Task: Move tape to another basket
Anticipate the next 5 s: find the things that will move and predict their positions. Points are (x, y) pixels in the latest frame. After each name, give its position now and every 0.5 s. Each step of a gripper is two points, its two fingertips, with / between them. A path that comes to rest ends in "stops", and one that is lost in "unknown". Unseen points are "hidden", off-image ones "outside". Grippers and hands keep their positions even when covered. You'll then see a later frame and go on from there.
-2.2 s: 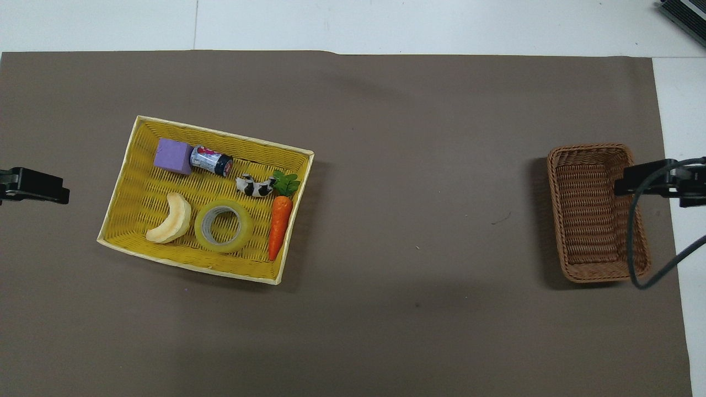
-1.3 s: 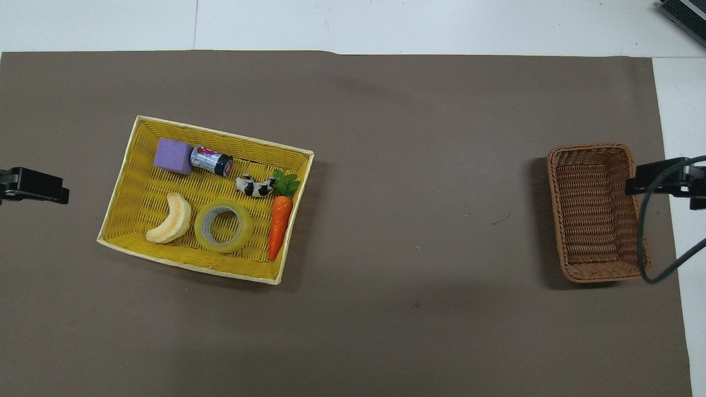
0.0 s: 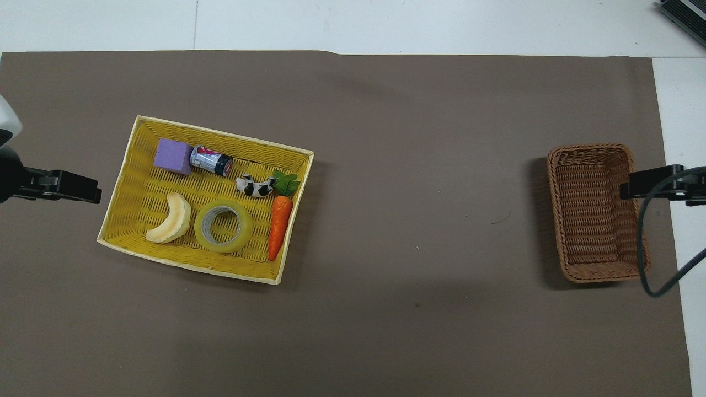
yellow tape roll: (224, 226) (224, 226) (224, 226) (224, 226) (224, 226) (224, 226) (224, 226) (224, 226) (228, 228) (226, 216) (220, 197)
robot's left gripper: (105, 196)/(47, 190) (142, 209)/(92, 200) (202, 228)/(161, 217) (220, 226)/(182, 214) (218, 223)/(180, 212) (223, 226)/(185, 214) (224, 228)/(187, 216) (227, 217)/(190, 205) (223, 222)/(206, 217) (216, 214)/(207, 211) (187, 188)/(176, 187)

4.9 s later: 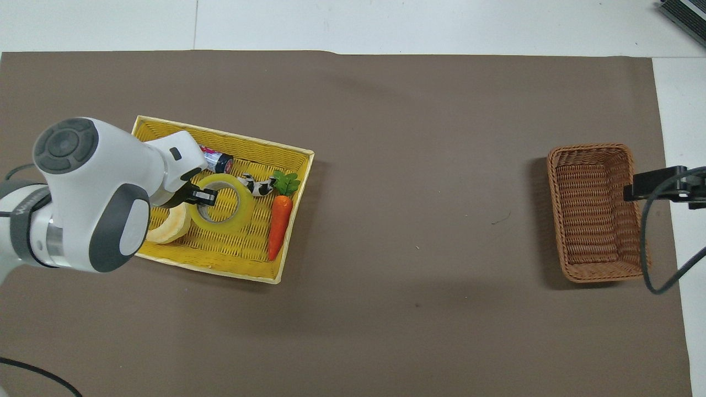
yellow tape roll: (222, 204) (212, 173) (228, 173) (368, 189) (397, 197) (409, 197) (414, 201) (418, 201) (438, 195) (525, 184) (635, 177)
robot's left gripper: (194, 192)/(184, 191) (194, 176)/(183, 178) (279, 176)/(268, 179) (349, 200)/(338, 202) (381, 203)/(370, 206) (394, 201)/(383, 205) (402, 180)/(361, 195) (374, 170)/(325, 187) (286, 155)/(237, 169) (187, 140)/(135, 147) (77, 144)/(24, 143)
robot's right gripper: (688, 201)/(627, 193) (600, 204)/(544, 206) (485, 220)/(435, 220) (438, 223)/(394, 204) (442, 222)/(399, 202) (429, 215)/(413, 207) (422, 216)/(419, 214) (427, 211)/(427, 211) (483, 200)/(483, 200) (576, 185)/(576, 185) (629, 186)/(629, 186)

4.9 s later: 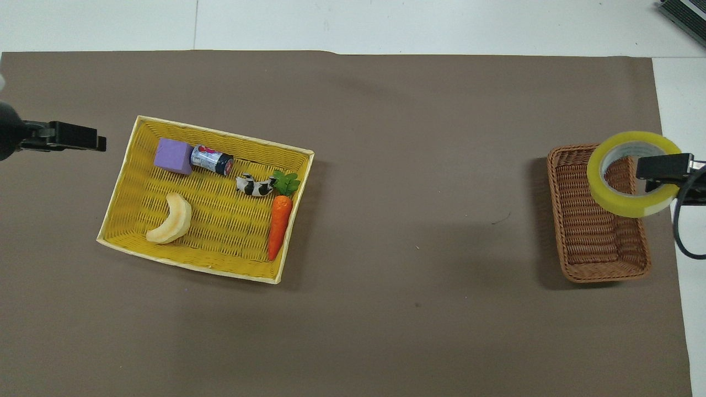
yellow tape roll: (635, 174) (635, 187) (617, 190) (599, 204) stops
robot's left gripper: (99, 142)/(46, 143) (10, 152)/outside (13, 153)/outside (33, 149)/outside (33, 151)/outside (56, 149)/outside (61, 148)/(3, 153) (54, 162)/outside (43, 169)/outside (41, 186)/outside (41, 189)/outside
robot's right gripper: (635, 185)/(635, 185) (635, 194)/(635, 194) (603, 200)/(603, 200) (598, 211)/(598, 211) (600, 214)/(592, 209) (618, 204)/(600, 193) (654, 153)/(628, 146) (663, 125)/(620, 121) (641, 143)/(593, 133) (610, 161)/(560, 146) (697, 184)/(637, 168)

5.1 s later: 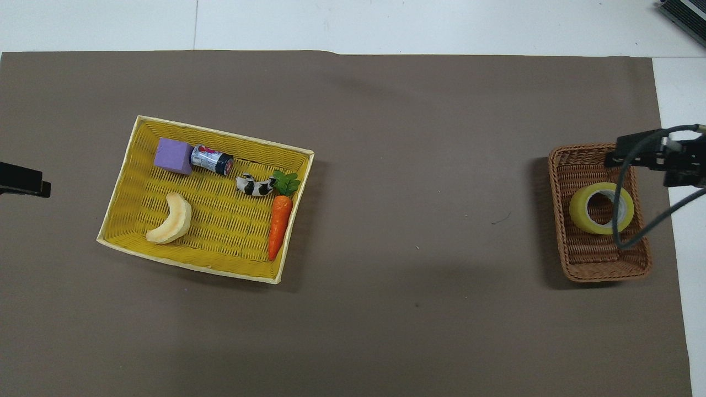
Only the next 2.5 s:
robot's right gripper: outside/(652, 176) outside/(658, 199) outside/(659, 182) outside/(658, 182) outside/(666, 175) outside/(661, 177)

